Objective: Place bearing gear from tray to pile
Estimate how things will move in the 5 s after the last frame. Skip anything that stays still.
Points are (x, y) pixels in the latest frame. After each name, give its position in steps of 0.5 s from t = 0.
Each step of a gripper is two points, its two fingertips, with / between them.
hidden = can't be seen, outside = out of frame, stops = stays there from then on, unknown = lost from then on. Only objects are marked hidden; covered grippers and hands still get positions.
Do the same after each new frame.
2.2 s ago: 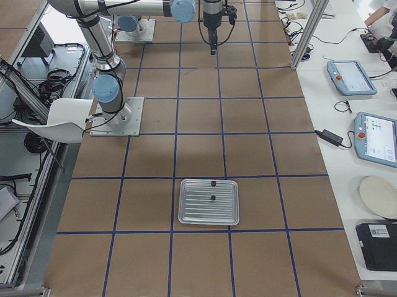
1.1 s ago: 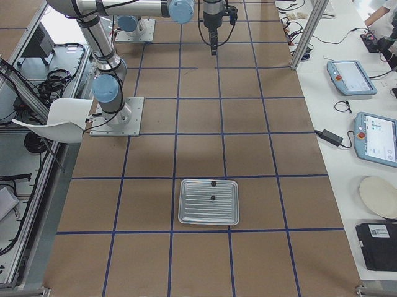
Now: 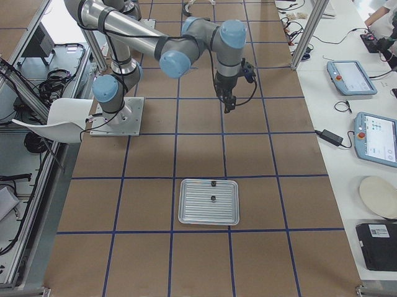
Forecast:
small black bearing gear: (213, 198) (213, 198) hidden hidden hidden hidden (221, 204) (226, 175) (234, 130) (239, 90) (226, 76)
robot's right gripper: (220, 95)/(227, 111) (215, 146)/(224, 164) (210, 180)/(219, 198) (209, 188)/(217, 205) (210, 191)/(215, 204) (212, 196)/(216, 204) (213, 198)/(215, 202) (226, 177)/(228, 181) (242, 131)/(244, 135) (237, 83)/(239, 86) (220, 57)/(220, 59)

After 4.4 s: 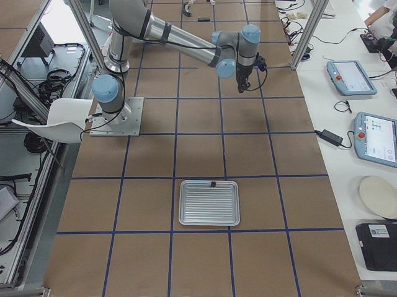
small black bearing gear: (241, 92) (228, 78) (215, 65) (208, 60) (208, 61) (208, 61) (208, 61) (208, 61) (208, 61) (208, 61) (213, 45)
robot's left gripper: outside/(208, 2) outside/(208, 2) outside/(208, 2) outside/(209, 4) (208, 2)/(209, 10) (209, 17)/(209, 25) (210, 39)/(210, 48) (209, 50)/(208, 59) (209, 55)/(208, 63) (209, 59)/(208, 61) (214, 50)/(213, 52)
robot's right gripper: (239, 90)/(241, 93) (222, 59)/(223, 62) (210, 54)/(210, 57) (209, 53)/(210, 59) (216, 56)/(223, 66) (221, 78)/(232, 89) (219, 114)/(235, 124) (211, 156)/(230, 163) (206, 184)/(226, 187) (204, 185)/(223, 187) (203, 184)/(222, 185)

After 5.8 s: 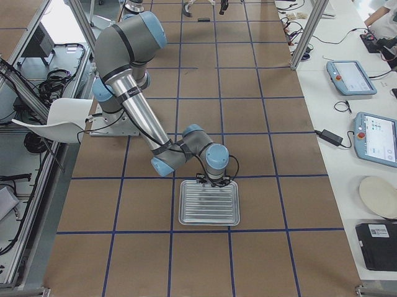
small black bearing gear: (221, 14) (216, 13) (210, 12) (205, 11) (204, 12) (203, 12) (203, 12) hidden hidden hidden hidden
small black bearing gear: (213, 184) (215, 182) (216, 181) (218, 180) (220, 146) (223, 110) (226, 75) (220, 69) (213, 66) (206, 63) (205, 63)
robot's left gripper: (219, 10)/(220, 12) (210, 7)/(211, 9) (205, 7)/(206, 9) (203, 10)/(204, 11) (202, 9)/(203, 11) (203, 2)/(206, 8) outside/(207, 4) outside/(212, 6) (214, 3)/(214, 10) (216, 13)/(216, 21) (215, 26)/(214, 34)
robot's right gripper: (204, 184)/(220, 186) (206, 185)/(218, 186) (209, 185)/(215, 186) (213, 180)/(219, 182) (224, 148)/(230, 150) (230, 110)/(235, 112) (226, 73)/(229, 76) (211, 60)/(212, 63) (205, 59)/(207, 64) (215, 56)/(218, 66) (222, 57)/(226, 69)

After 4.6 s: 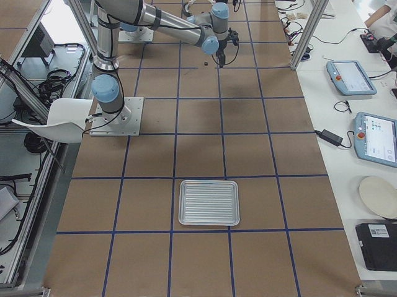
robot's left gripper: (216, 14)/(216, 22) (214, 28)/(214, 36) (210, 44)/(209, 53) (204, 52)/(204, 61) (205, 55)/(204, 64) (205, 59)/(204, 64) (206, 59)/(205, 62) (217, 40)/(217, 42) (218, 15)/(218, 17) (209, 6)/(209, 8) (203, 7)/(203, 9)
robot's right gripper: (217, 56)/(220, 67) (221, 56)/(225, 68) (222, 41)/(225, 52) (221, 36)/(224, 47) (217, 35)/(218, 48) stops

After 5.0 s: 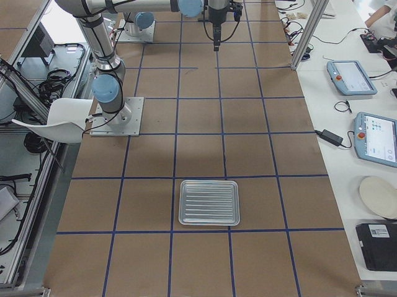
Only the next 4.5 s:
robot's left gripper: (203, 7)/(203, 9) (201, 8)/(201, 9) (200, 7)/(200, 9) (199, 8)/(200, 10) (202, 2)/(202, 8) outside/(213, 1) outside outside outside outside

